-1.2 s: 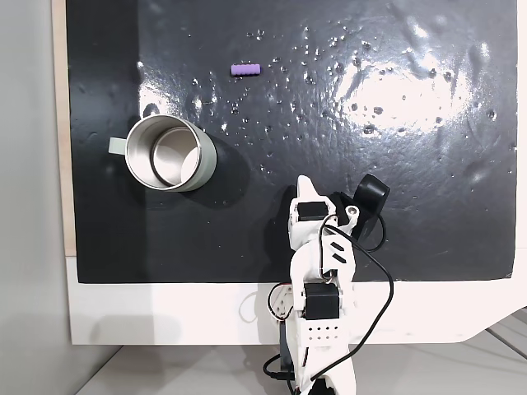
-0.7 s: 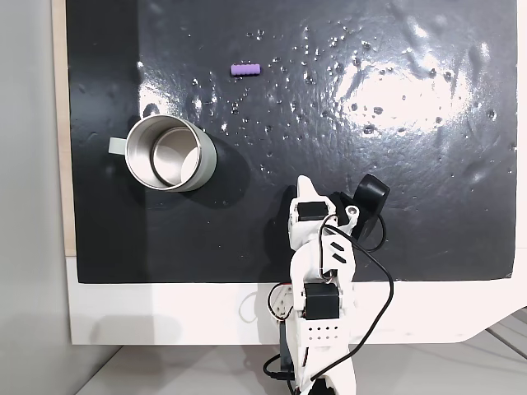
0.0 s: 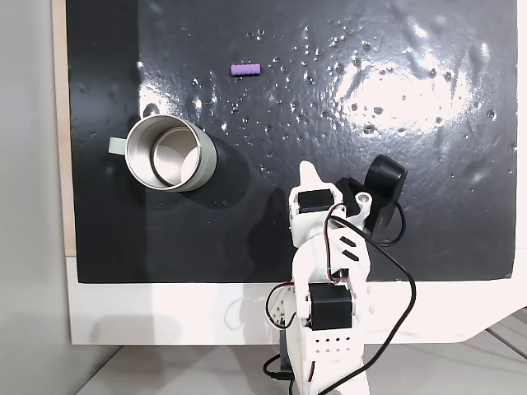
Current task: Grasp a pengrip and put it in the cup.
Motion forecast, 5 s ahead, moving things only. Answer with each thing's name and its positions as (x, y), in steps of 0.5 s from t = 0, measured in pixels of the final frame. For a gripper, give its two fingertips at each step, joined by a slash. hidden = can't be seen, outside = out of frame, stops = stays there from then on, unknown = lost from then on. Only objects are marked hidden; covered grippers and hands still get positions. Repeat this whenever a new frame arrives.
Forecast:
gripper: (311, 167)/(311, 166) (291, 130)/(293, 87) (276, 103)/(281, 58) (255, 88)/(257, 46) (249, 91)/(251, 53) (252, 84)/(256, 48) (251, 78)/(254, 51) (245, 78)/(246, 67) (247, 82)/(247, 80) (245, 70)/(245, 68) (255, 83)/(255, 81)

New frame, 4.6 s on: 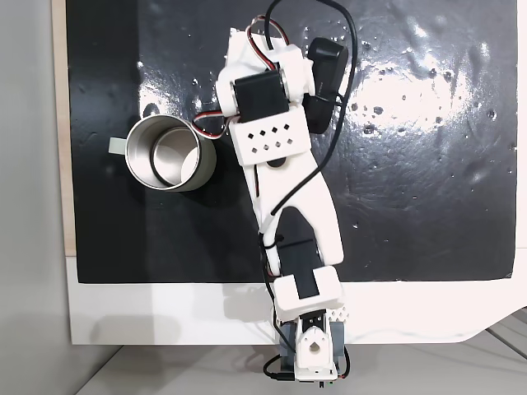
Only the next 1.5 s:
gripper: (249, 71)/(249, 69) (255, 84)/(255, 82) (201, 110)/(201, 108) (155, 146)/(155, 145)

